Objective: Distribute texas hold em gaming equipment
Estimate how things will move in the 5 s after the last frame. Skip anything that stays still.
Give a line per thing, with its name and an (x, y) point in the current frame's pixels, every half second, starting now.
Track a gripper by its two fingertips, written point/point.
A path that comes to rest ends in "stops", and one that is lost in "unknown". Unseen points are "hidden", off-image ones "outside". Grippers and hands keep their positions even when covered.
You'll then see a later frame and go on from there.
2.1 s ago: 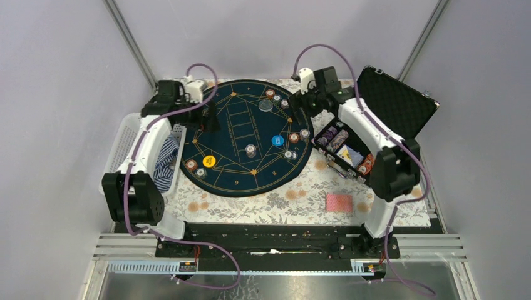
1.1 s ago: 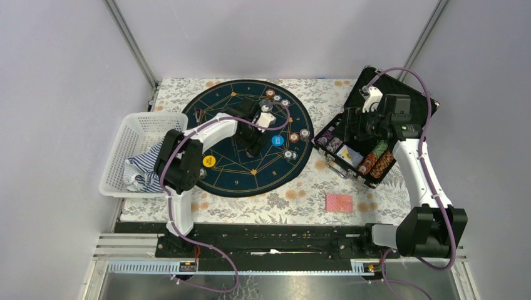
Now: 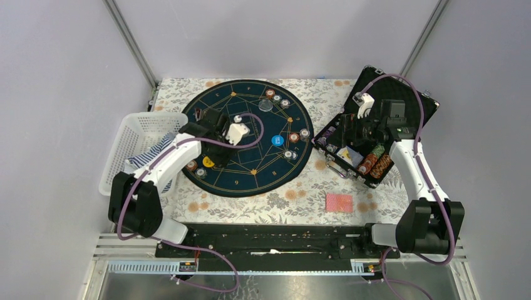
red-backed deck of cards: (339, 203) (339, 203) (339, 203) (339, 203) (339, 203) (339, 203) (330, 190) (316, 167) (291, 161) (281, 161) (275, 157)
left gripper: (214, 163)/(223, 166) (205, 176)/(214, 179) (204, 178)/(214, 180) (206, 175)/(217, 178) (209, 165)/(223, 168) (213, 155)/(228, 158) (221, 148)/(235, 147) (233, 142)/(240, 138) (259, 155)/(263, 150) (269, 160)/(272, 154) (269, 159)/(271, 154)
right gripper: (340, 139)/(346, 148) (340, 141)/(346, 149) (338, 144)/(346, 153) (337, 154)/(344, 165) (339, 172)/(341, 186) (341, 190)/(339, 208) (334, 183)/(330, 202) (320, 159)/(316, 178) (294, 152)/(290, 172) (285, 152)/(281, 172) (283, 148)/(279, 166)

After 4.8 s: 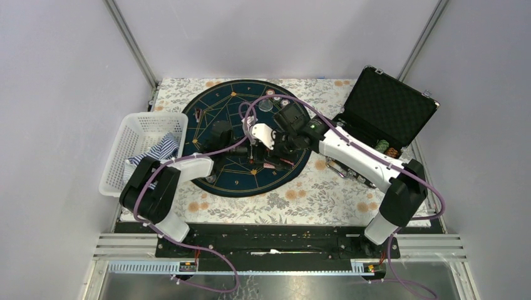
red-backed deck of cards: (277, 160) (269, 151) (262, 143) (258, 137) (257, 137) (256, 137) (256, 137) (256, 138) (257, 140) stops
left gripper: (271, 162)/(273, 156) (265, 154)/(267, 150) (259, 147)/(261, 144) (256, 142)/(258, 140) (255, 142)/(257, 140) (255, 142)/(256, 139) (256, 142)/(257, 140) (256, 143)/(258, 140) (256, 145)/(258, 143) stops
right gripper: (281, 151)/(277, 171) (285, 141)/(282, 157) (289, 131)/(288, 144) (288, 128)/(287, 138) (281, 132)/(281, 140) (275, 135)/(274, 142) (274, 137)/(273, 144) (274, 138)/(273, 145) (278, 133)/(277, 139) stops

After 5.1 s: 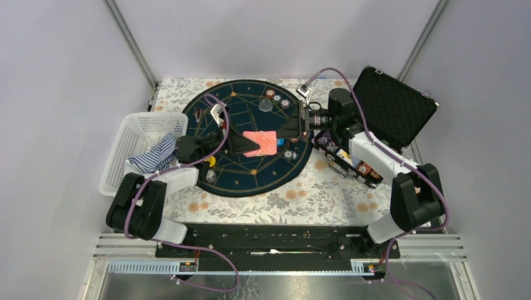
red-backed deck of cards: (260, 143) (260, 144) (261, 148) (264, 154) (266, 161) stops
left gripper: (259, 148)/(261, 146) (259, 149)/(261, 147) (261, 153)/(262, 150) (263, 158)/(265, 154) stops
right gripper: (275, 132)/(275, 138) (273, 134)/(275, 140) (281, 132)/(287, 139) (289, 133)/(298, 144) (275, 153)/(270, 173) (271, 152)/(266, 172) stops

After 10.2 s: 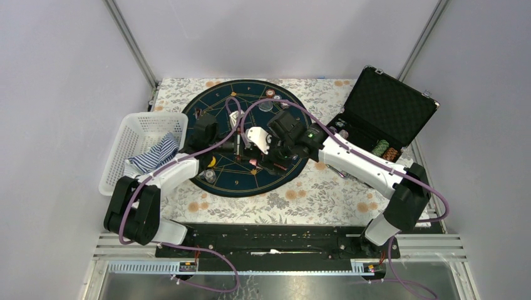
red-backed deck of cards: (271, 161) (273, 161) (275, 162) (277, 162) (280, 159) (286, 148) (300, 136) stops
red-backed playing card: (263, 160) (261, 159) (260, 157) (257, 155) (250, 148) (243, 140) (261, 162) (278, 166) stops
left gripper: (262, 157)/(264, 155) (259, 157)/(260, 154) (255, 156)/(257, 154) (251, 154)/(253, 151) (243, 147)/(245, 145) (236, 141)/(238, 138) (256, 161)/(258, 159) (273, 163)/(275, 161) (275, 162)/(278, 160) (274, 160)/(277, 158) (260, 143)/(268, 142)
right gripper: (275, 152)/(270, 172) (277, 153)/(272, 172) (279, 154)/(273, 173) (281, 154)/(276, 173) (285, 151)/(279, 170) (292, 141)/(285, 158) (306, 130)/(298, 146) stops

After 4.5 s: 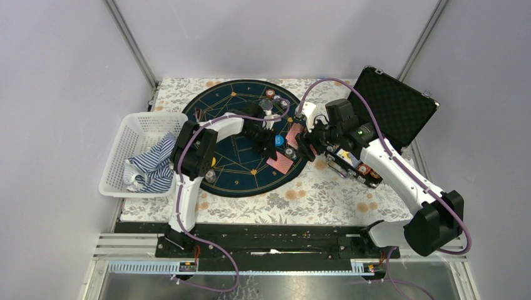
red-backed deck of cards: (299, 140) (299, 140) (292, 145) (284, 152) stops
red-backed playing card: hidden hidden hidden hidden hidden (275, 147) (264, 140) (250, 147) (236, 167) (224, 183) (226, 177)
left gripper: (274, 160)/(277, 158) (259, 142)/(268, 141) (263, 144)/(270, 141) (271, 149)/(274, 145) (270, 149)/(272, 145) (269, 148)/(271, 146) (257, 142)/(258, 139) (242, 147)/(244, 145) (229, 164)/(232, 163) (218, 177)/(221, 177) (220, 171)/(225, 169)
right gripper: (306, 133)/(297, 149) (306, 133)/(297, 149) (299, 138)/(290, 155) (291, 144)/(282, 162) stops

